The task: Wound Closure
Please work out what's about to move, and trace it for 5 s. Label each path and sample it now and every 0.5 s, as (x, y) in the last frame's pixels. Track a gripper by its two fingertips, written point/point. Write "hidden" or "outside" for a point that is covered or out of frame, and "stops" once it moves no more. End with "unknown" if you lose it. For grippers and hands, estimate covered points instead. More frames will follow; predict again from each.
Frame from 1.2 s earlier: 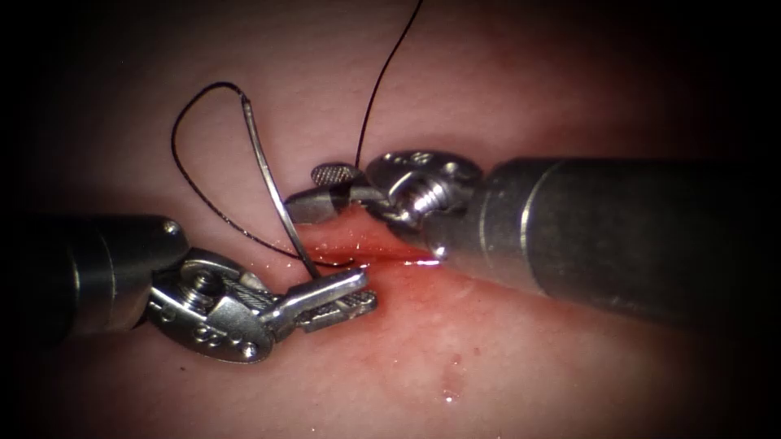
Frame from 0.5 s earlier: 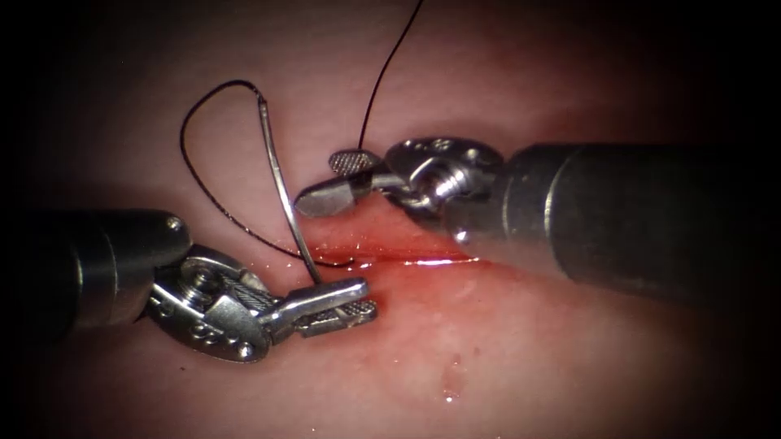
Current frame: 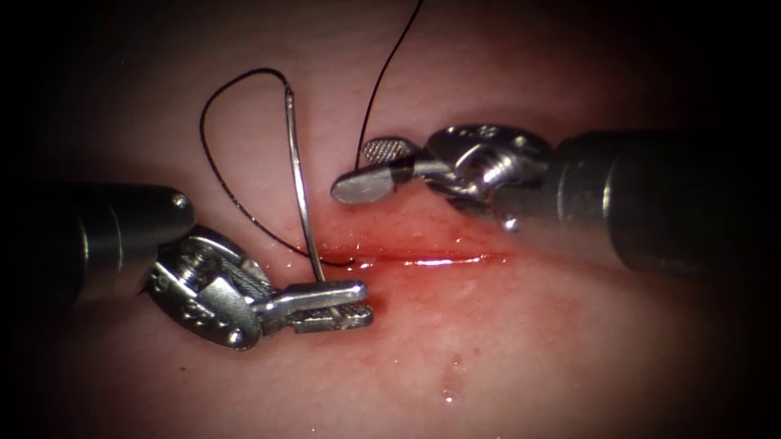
curved metal suture needle: (301, 202) (321, 202) (326, 202) (330, 203) (333, 205) (340, 205) (345, 199) (377, 182) (411, 180) (416, 198) (415, 215)
black suture thread: (289, 144) (305, 137) (308, 134) (310, 132) (312, 133) (313, 132) (315, 131) (338, 119) (360, 111) (368, 115) (372, 120)
left gripper: (365, 290)/(371, 316) (360, 298)/(362, 326) (362, 298)/(365, 326) (365, 298)/(368, 326) (369, 301)/(371, 329) (372, 302)/(376, 330) (366, 261)/(377, 338) (350, 256)/(362, 339) (324, 256)/(333, 329) (322, 260)/(325, 295) (326, 257)/(326, 273)
right gripper: (332, 191)/(364, 151) (351, 195)/(362, 160) (347, 192)/(352, 168) (335, 190)/(337, 175) (306, 191)/(309, 177) (298, 185)/(301, 178) (302, 179)/(304, 175) (336, 155)/(338, 150) (371, 143)/(371, 134) (378, 145)/(379, 130) (378, 154)/(381, 135)

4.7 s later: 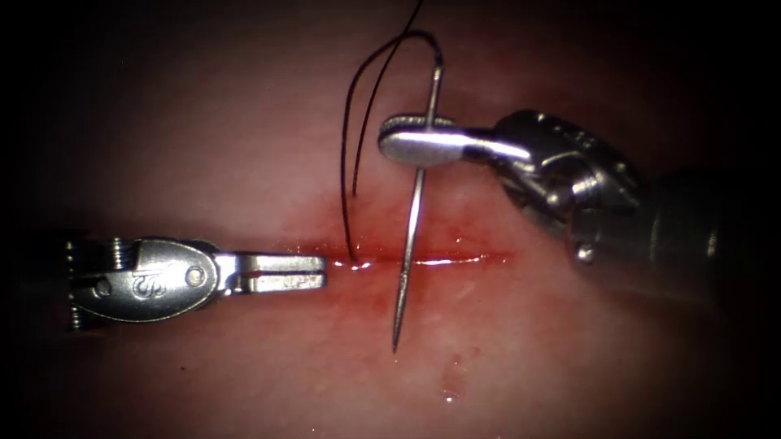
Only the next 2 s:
curved metal suture needle: (416, 204) (414, 223) (410, 230) (401, 247) (395, 257)
black suture thread: (371, 117) (373, 122) (372, 126) (368, 130) (366, 133)
left gripper: (325, 263)/(325, 280) (327, 252)/(327, 268) (337, 260)/(337, 273) (342, 253)/(341, 265) (345, 249)/(344, 260)
right gripper: (379, 145)/(381, 128) (377, 160)/(381, 139) (376, 162)/(379, 141) (367, 173)/(372, 151) (362, 179)/(367, 156)

